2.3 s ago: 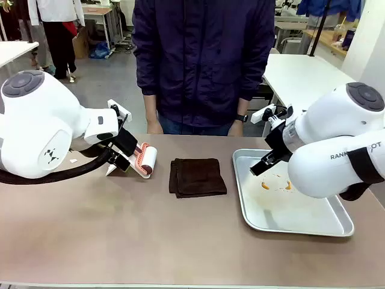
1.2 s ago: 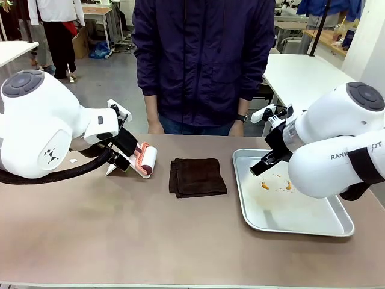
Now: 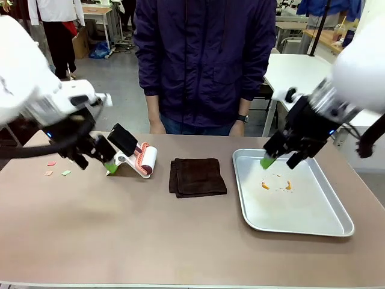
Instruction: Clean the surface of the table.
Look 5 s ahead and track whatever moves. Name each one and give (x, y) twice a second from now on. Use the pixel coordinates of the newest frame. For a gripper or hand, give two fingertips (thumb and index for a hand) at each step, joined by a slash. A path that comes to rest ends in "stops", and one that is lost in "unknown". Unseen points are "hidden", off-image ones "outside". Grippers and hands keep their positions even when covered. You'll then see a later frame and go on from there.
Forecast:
robot's left gripper: (113, 172)/(88, 168) (64, 118)/(51, 136) outside (12, 91)/(17, 122) (3, 94)/(8, 126) (12, 98)/(11, 128) (65, 98)/(55, 121) (113, 119)/(97, 136) (124, 129)/(107, 143) (123, 128)/(106, 142) (123, 133)/(105, 147)
robot's right gripper: (288, 168)/(264, 167) (330, 145)/(317, 121) outside outside outside (384, 155)/(379, 126) (310, 147)/(289, 130) (248, 163)/(225, 157) (238, 166)/(214, 156) (237, 167)/(213, 158) (233, 171)/(209, 166)

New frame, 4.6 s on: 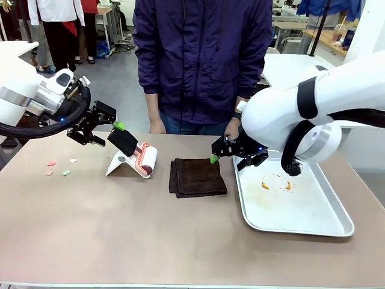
lint roller with black handle: (134, 151) (134, 151) (134, 151) (134, 151) (134, 151) (134, 151) (135, 151) (131, 144) (122, 131) (114, 118) (71, 113)
dark brown cloth: (197, 178) (197, 178) (197, 178) (197, 178) (197, 178) (197, 178) (196, 178) (199, 173) (204, 165) (210, 158) (244, 157)
hand on the left: (165, 137)/(161, 145) (165, 137)/(160, 145) (164, 137)/(159, 145) (163, 137)/(158, 144) (163, 137)/(159, 145) (164, 138)/(159, 145) (164, 138)/(159, 146) (165, 138)/(161, 146) (167, 138)/(162, 146) (169, 138)/(164, 146) (174, 137)/(169, 145)
hand on the right: (225, 138)/(229, 146) (224, 138)/(229, 146) outside outside outside outside outside outside outside (232, 138)/(235, 146) (233, 138)/(237, 146)
robot's left gripper: (124, 129)/(106, 143) (123, 132)/(106, 146) (129, 130)/(113, 144) (130, 130)/(113, 144) (130, 130)/(113, 144) (123, 138)/(118, 142) (124, 137)/(120, 141) (127, 134)/(123, 138) (128, 127)/(125, 131) (108, 109)/(106, 115) (49, 100)/(49, 108)
robot's right gripper: (237, 168)/(213, 160) (233, 171)/(209, 166) (230, 175)/(205, 169) (226, 177)/(201, 171) (224, 177)/(200, 171) (219, 177)/(202, 173) (212, 177)/(207, 176) (210, 177)/(208, 176) (204, 170)/(202, 169) (203, 138)/(203, 137) (248, 138)/(248, 136)

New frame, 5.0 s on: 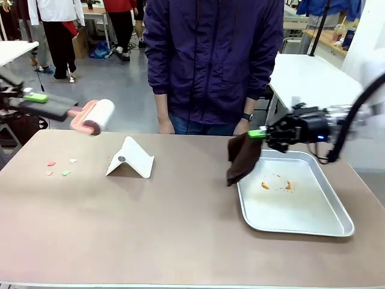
lint roller with black handle: (71, 113) (27, 122) (0, 141) stops
dark brown cloth: (244, 157) (308, 158) (360, 166) (360, 170) (360, 170) (360, 170) (360, 170) (360, 170) (346, 173) (322, 180) (309, 185)
hand on the left: (174, 137)/(169, 145) (177, 136)/(172, 144) (175, 135)/(171, 143) (161, 137)/(156, 145) (156, 138)/(152, 146) (161, 138)/(156, 146) stops
hand on the right: (233, 138)/(237, 146) (236, 139)/(240, 146) (235, 139)/(239, 147) (223, 138)/(227, 146) (220, 136)/(224, 144) (227, 131)/(236, 140) (242, 119)/(261, 130) (252, 113)/(278, 124) (252, 113)/(279, 124) (251, 114)/(277, 126) (248, 115)/(273, 128)
robot's left gripper: (49, 100)/(49, 108) outside outside outside stops
robot's right gripper: (248, 138)/(248, 136) (319, 127)/(320, 125) (374, 146)/(375, 144) (378, 152)/(379, 150) (378, 152)/(379, 150) (378, 152)/(380, 150) (378, 152)/(380, 150) (378, 152)/(380, 150) (364, 154)/(365, 153) (319, 164)/(319, 163) (316, 167)/(315, 167)

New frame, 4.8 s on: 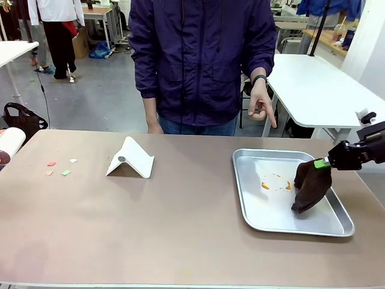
dark brown cloth: (312, 185) (305, 185) (297, 185) (288, 185) (272, 186) (263, 186) (270, 185) (282, 178) (292, 168) (302, 158) (311, 162)
hand on the left: (163, 140)/(158, 148) (160, 140)/(155, 148) (156, 141)/(152, 149) (154, 142)/(149, 149) (154, 147)/(149, 155) (154, 148)/(150, 156) (162, 142)/(157, 149) (168, 138)/(162, 146) (170, 137)/(164, 145) stops
hand on the right: (250, 115)/(276, 128) (246, 116)/(269, 130) (242, 117)/(263, 132) (234, 130)/(246, 140) (232, 139)/(236, 146) (235, 139)/(240, 145) (239, 139)/(244, 146) stops
robot's right gripper: (316, 167)/(316, 166) (311, 172)/(310, 171) (296, 176)/(295, 176) (282, 179)/(281, 178) (265, 180)/(264, 179) (253, 181)/(252, 181) (260, 179)/(259, 179) (282, 173)/(282, 172) (289, 162)/(289, 161) (307, 140)/(307, 138) (326, 133)/(327, 131)

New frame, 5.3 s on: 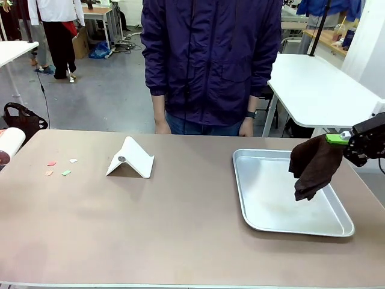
lint roller with black handle: (0, 144) (0, 144) (0, 144) (0, 147) (1, 151) (1, 154) (6, 160) (13, 167) (20, 167) (38, 164) (55, 162)
red paper scrap: (52, 163) (52, 163) (52, 163) (52, 163) (52, 163) (52, 163) (52, 163) (52, 163) (52, 163) hidden (80, 149)
peach paper scrap: (49, 173) (49, 173) (49, 173) (49, 173) (49, 173) (49, 173) (49, 173) (49, 173) hidden hidden (83, 158)
robot's left gripper: outside outside outside outside outside outside outside outside outside (18, 158)/(16, 163) (37, 156)/(35, 161)

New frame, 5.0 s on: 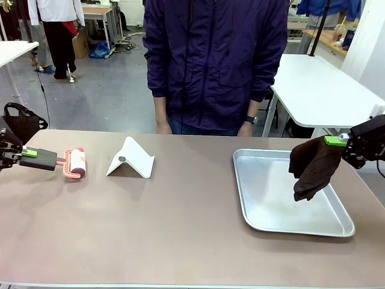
lint roller with black handle: (55, 162) (68, 158) (38, 120) (0, 137) hidden hidden hidden hidden (0, 138) (43, 128) (118, 138)
dark brown cloth: (315, 167) (315, 167) (315, 167) (315, 167) (315, 167) (315, 167) (315, 167) (307, 166) (300, 166) (235, 161) (206, 168)
green paper scrap: hidden (93, 158) (72, 116) (2, 135) hidden hidden hidden hidden hidden (77, 127) (146, 147)
robot's left gripper: (37, 156)/(35, 161) (51, 151)/(49, 156) (14, 116)/(16, 122) outside outside outside outside outside outside (23, 119)/(25, 126) (102, 124)/(99, 129)
robot's right gripper: (324, 144)/(325, 142) (324, 144)/(325, 142) (324, 144)/(325, 142) (324, 144)/(325, 142) (324, 144)/(325, 142) (324, 144)/(325, 142) (324, 144)/(325, 142) (324, 144)/(325, 142) (303, 143)/(304, 141) (233, 139)/(233, 138) (206, 149)/(206, 147)

